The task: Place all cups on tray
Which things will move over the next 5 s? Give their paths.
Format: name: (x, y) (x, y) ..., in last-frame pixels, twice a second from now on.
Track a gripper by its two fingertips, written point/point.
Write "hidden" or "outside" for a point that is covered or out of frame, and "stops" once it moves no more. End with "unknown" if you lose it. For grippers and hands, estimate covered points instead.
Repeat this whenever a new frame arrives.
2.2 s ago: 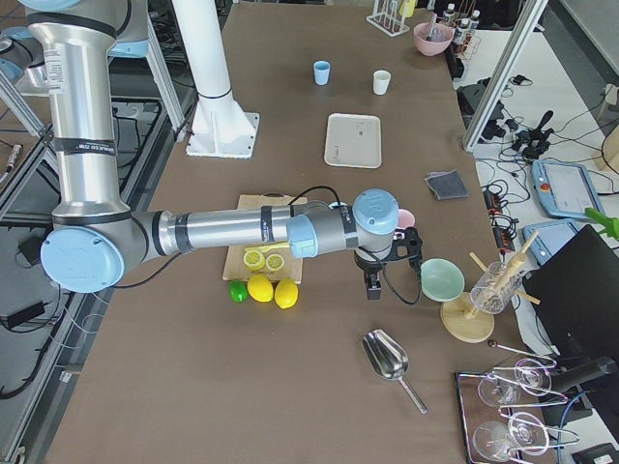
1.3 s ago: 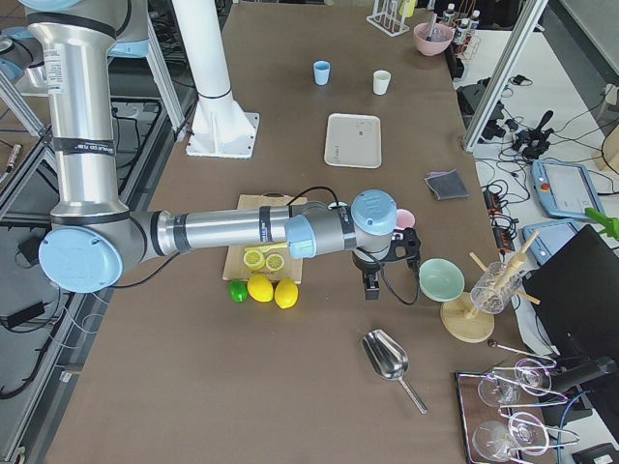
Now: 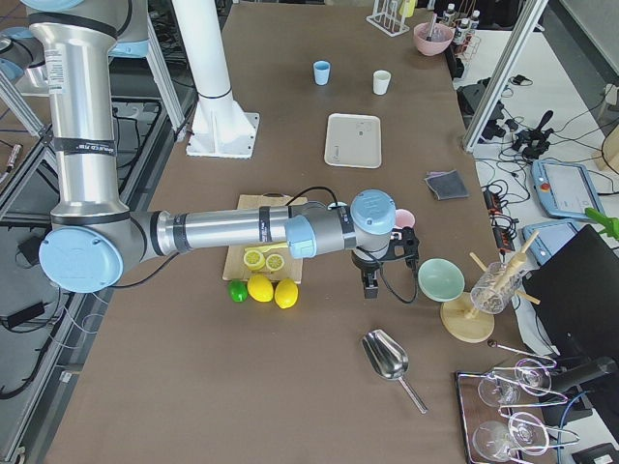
green cup: (338, 217) hidden hidden hidden (338, 217) (338, 217) hidden hidden hidden hidden (343, 142)
robot's left gripper: outside outside outside outside/(354, 1) outside/(355, 3) outside/(355, 4) outside/(355, 4) (359, 6)/(357, 14) (349, 37)/(349, 45) (335, 52)/(335, 60) (326, 55)/(324, 63)
robot's right gripper: (364, 259)/(368, 291) (354, 267)/(360, 298) (345, 250)/(356, 278) (333, 210)/(344, 235) (335, 202)/(346, 226) (336, 212)/(346, 235) (340, 218)/(343, 230) (347, 212)/(347, 213) (358, 174)/(358, 175) (353, 150)/(353, 151) (348, 146)/(348, 147)

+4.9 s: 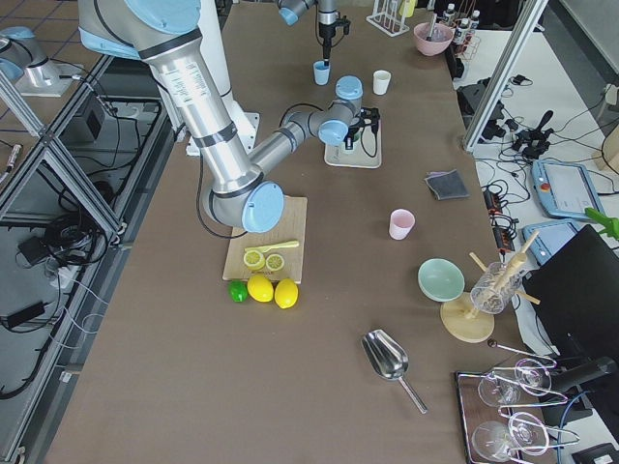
pink cup: (401, 224) (401, 224) (401, 224) (401, 224) (401, 224) (401, 224) (401, 218) (400, 210) (400, 201) (392, 174) (382, 151)
blue cup: (321, 72) (324, 74) (327, 76) (330, 80) (339, 95) (347, 109) (350, 115) stops
robot's left gripper: (327, 56)/(325, 63) (323, 57)/(322, 64) (323, 63)/(323, 65) (331, 70)/(331, 70) (345, 86)/(345, 86) (349, 104)/(349, 104) (348, 107)/(348, 111) (364, 79)/(364, 89) (386, 50)/(385, 61) (385, 58)/(385, 68) (381, 67)/(381, 74)
robot's right gripper: (349, 146)/(349, 147) (347, 147)/(347, 147) (349, 144)/(349, 150) (357, 136)/(357, 156) (380, 176)/(383, 198) (401, 211)/(403, 233) (405, 219)/(406, 240) (400, 223)/(400, 241) (397, 222)/(397, 223) (395, 176)/(395, 177) (373, 151)/(373, 152)

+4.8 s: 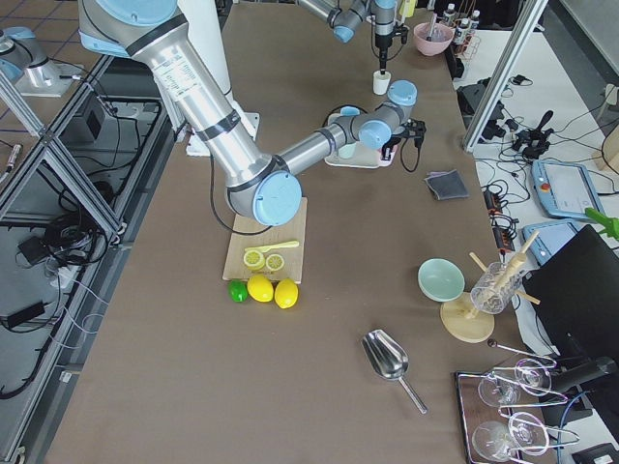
pink cup: (386, 152) (377, 150) (369, 148) (365, 147) hidden (365, 147) stops
white cup: (381, 82) hidden hidden hidden (368, 120) stops
robot's left gripper: (382, 63)/(381, 73) (382, 73)/(382, 73) (381, 83)/(381, 83) (370, 106)/(370, 106) (375, 82)/(376, 90) (380, 38)/(377, 47) (375, 5)/(371, 14) outside/(365, 4) outside/(360, 4) stops
robot's right gripper: (383, 158)/(382, 159) (365, 150)/(365, 151) (366, 143)/(365, 151) (381, 137)/(379, 158) (384, 164)/(383, 187) (374, 204)/(375, 229) (365, 240)/(369, 268) (358, 257)/(362, 287) stops

